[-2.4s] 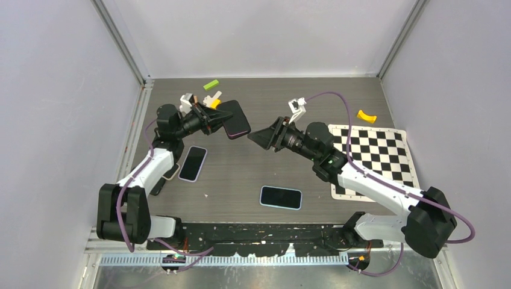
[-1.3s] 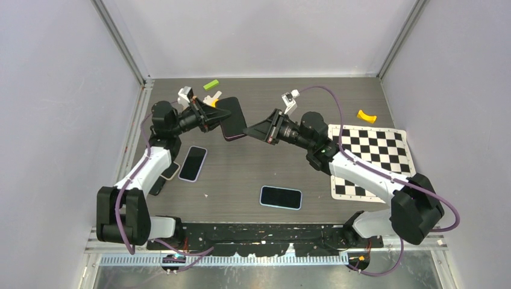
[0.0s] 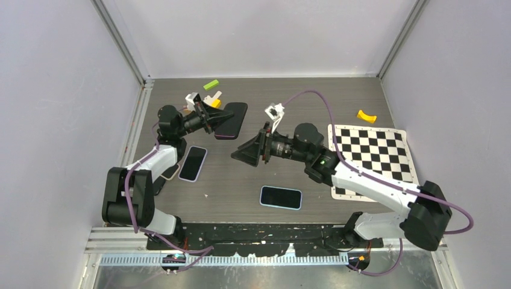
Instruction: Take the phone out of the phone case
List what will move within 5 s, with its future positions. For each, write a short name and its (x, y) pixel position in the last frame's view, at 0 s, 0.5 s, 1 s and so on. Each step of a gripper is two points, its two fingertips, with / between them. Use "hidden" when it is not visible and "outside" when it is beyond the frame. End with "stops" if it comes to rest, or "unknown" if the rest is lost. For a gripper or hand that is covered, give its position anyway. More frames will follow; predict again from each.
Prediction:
robot's right gripper: (233, 153)/(239, 147) (234, 139)/(240, 140) (230, 135)/(236, 138) (229, 138)/(230, 138) (228, 142)/(229, 142) (229, 143)/(231, 142) (231, 143)/(234, 141) (236, 148)/(246, 144) (219, 142)/(230, 140) (219, 133)/(229, 132) (219, 131)/(226, 130)

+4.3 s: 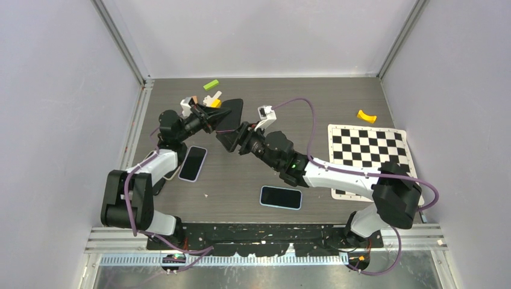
dark phone with purple edge: (229, 116) (228, 116) (228, 116) (226, 113) (225, 111) (224, 107) (223, 104) (218, 100) (213, 96) (217, 97) (222, 100)
black phone case: (229, 116) (228, 116) (228, 116) (226, 113) (225, 111) (224, 107) (223, 104) (218, 100) (213, 96) (217, 97) (222, 100)
robot's left gripper: (230, 111)/(230, 109) (229, 111)/(229, 109) (229, 112)/(229, 110) (227, 110)/(226, 109) (224, 107)/(223, 105) (223, 104)/(222, 102) (221, 100)/(220, 98) (218, 97)/(217, 96) (212, 94)/(211, 92) (215, 96)/(215, 94) (223, 103)/(221, 94)
robot's right gripper: (218, 135)/(229, 134) (219, 130)/(225, 130) (221, 132)/(227, 130) (223, 129)/(227, 130) (223, 126)/(227, 127) (224, 124)/(229, 126) (226, 120)/(228, 122) (226, 115)/(228, 118) (224, 108)/(225, 110) (229, 113)/(229, 113) (240, 119)/(240, 119)

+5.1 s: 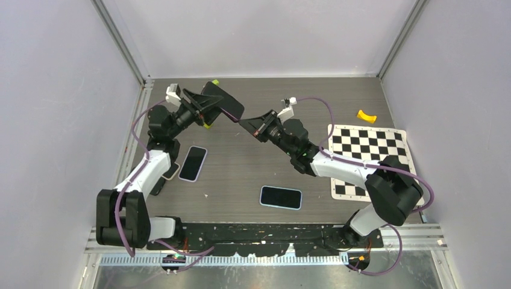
dark phone with purple edge: (223, 101) (235, 139) (238, 141) (237, 141) (237, 141) (238, 141) (237, 138) (234, 134) (230, 145) (223, 150) (225, 150)
black phone case: (223, 101) (235, 139) (238, 141) (237, 141) (237, 141) (238, 141) (237, 138) (234, 134) (230, 145) (223, 150) (225, 150)
robot's left gripper: (224, 106)/(222, 97) (231, 115)/(231, 115) (214, 138)/(222, 128) (202, 146)/(216, 133) (200, 146)/(213, 133) (197, 145)/(211, 131) (203, 145)/(215, 131) (214, 148)/(226, 134) (210, 141)/(221, 127) (212, 141)/(217, 134) (218, 140)/(219, 138)
robot's right gripper: (241, 121)/(241, 121) (244, 124)/(244, 124) (241, 130)/(261, 131) (245, 154)/(262, 142) (240, 157)/(255, 143) (241, 153)/(254, 143) (241, 143)/(255, 146) (235, 136)/(242, 147) (231, 149)/(240, 157) (225, 159)/(235, 163) (226, 162)/(238, 162)

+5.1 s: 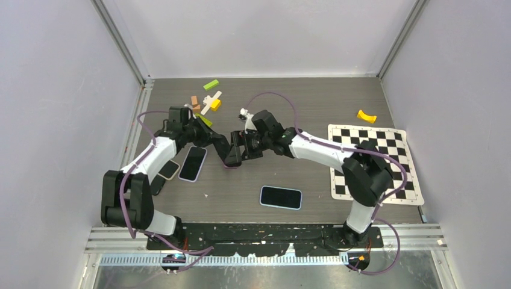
dark phone with purple edge: (226, 150) (223, 154) (223, 156) (224, 155) (226, 154) (225, 151) (240, 141) (247, 124) (240, 115) stops
black phone case: (226, 150) (223, 154) (223, 156) (224, 155) (226, 154) (225, 151) (240, 141) (247, 124) (240, 115) stops
robot's left gripper: (218, 138)/(219, 137) (215, 140)/(216, 139) (218, 140)/(219, 139) (218, 140)/(220, 139) (216, 141)/(217, 140) (216, 143)/(217, 141) (205, 142)/(217, 126) (235, 141)/(243, 130) (234, 137)/(240, 129) (236, 133)/(238, 130) (236, 133)/(237, 131)
robot's right gripper: (226, 162)/(241, 159) (222, 167)/(237, 153) (226, 172)/(236, 159) (220, 176)/(233, 158) (217, 156)/(227, 150) (220, 154)/(223, 152) (244, 144)/(247, 143) (250, 122)/(251, 124) (246, 112)/(246, 114) stops

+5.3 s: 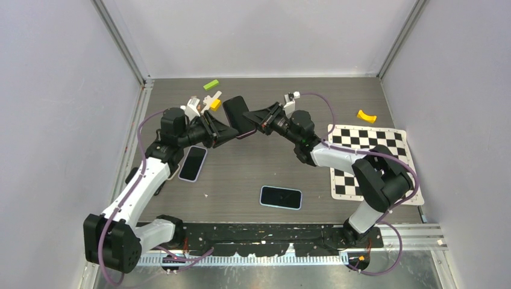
dark phone with purple edge: (239, 117) (240, 113) (241, 108) (240, 108) (244, 107) (243, 105) (237, 101) stops
black phone case: (239, 117) (240, 113) (241, 108) (240, 108) (244, 107) (243, 105) (237, 101) (236, 101) (235, 99) (236, 99) (240, 100)
robot's left gripper: (235, 135)/(238, 131) (235, 128)/(237, 123) (236, 126)/(236, 122) (238, 124)/(239, 119) (240, 119)/(240, 118) (240, 116)/(240, 116) (236, 110)/(236, 108) stops
robot's right gripper: (243, 115)/(244, 117) (244, 110)/(244, 112) (244, 109)/(245, 110) (242, 108)/(243, 109) (244, 106)/(245, 107) (242, 126)/(248, 133) (245, 133)/(252, 135) (240, 122)/(247, 125) (238, 118)/(244, 122) (239, 117)/(244, 121) (242, 114)/(246, 118)

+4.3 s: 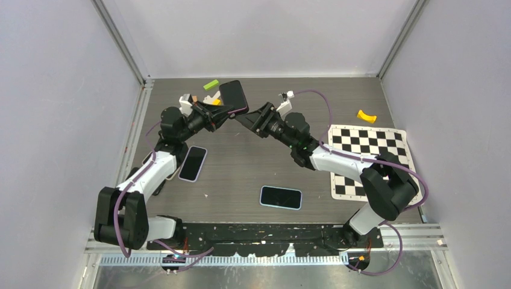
dark phone with purple edge: (234, 97) (236, 99) (237, 101) (252, 107) (275, 106) (289, 107) stops
black phone case: (234, 98) (238, 100) (243, 101) (284, 103) (310, 109) stops
robot's left gripper: (234, 108)/(233, 107) (234, 111)/(234, 109) (234, 111)/(234, 109) (249, 118)/(249, 117) (275, 115)/(276, 114) (287, 116)/(287, 115) (283, 122)/(294, 115) (259, 130)/(278, 126) (223, 139)/(244, 137) (212, 134)/(235, 134) (204, 128)/(229, 129)
robot's right gripper: (238, 116)/(244, 121) (242, 115)/(246, 120) (243, 113)/(244, 114) (292, 109)/(294, 111) (316, 117)/(317, 120) (314, 119)/(316, 124) (315, 114)/(327, 128) (293, 135)/(310, 142) (276, 194)/(296, 186) (267, 203)/(281, 185) (267, 206)/(278, 185)

